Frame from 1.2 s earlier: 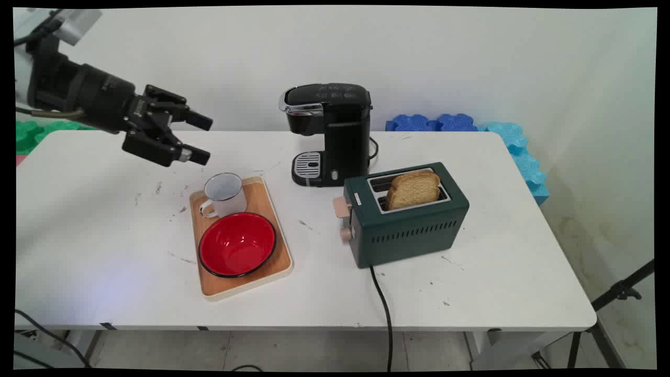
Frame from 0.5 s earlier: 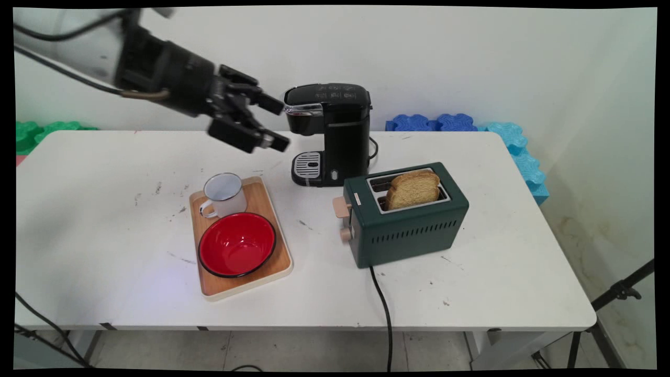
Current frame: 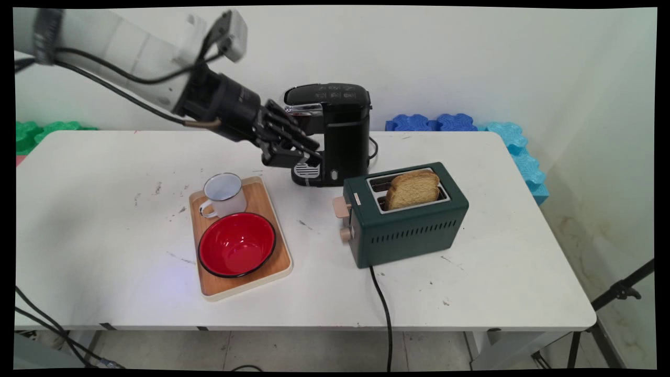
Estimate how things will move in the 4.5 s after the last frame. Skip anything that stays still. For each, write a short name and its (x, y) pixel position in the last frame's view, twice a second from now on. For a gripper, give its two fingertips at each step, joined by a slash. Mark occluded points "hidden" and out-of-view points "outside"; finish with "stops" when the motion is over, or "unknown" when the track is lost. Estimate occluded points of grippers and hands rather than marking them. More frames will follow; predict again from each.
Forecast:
black robot gripper: (318, 146)/(319, 161) (328, 171)/(325, 176) (337, 185)/(333, 190) (343, 195)/(339, 201) (347, 202)/(343, 207) (352, 205)/(347, 211) (352, 207)/(348, 213) (350, 209)/(346, 215) (346, 212)/(343, 217) (344, 214)/(341, 219)

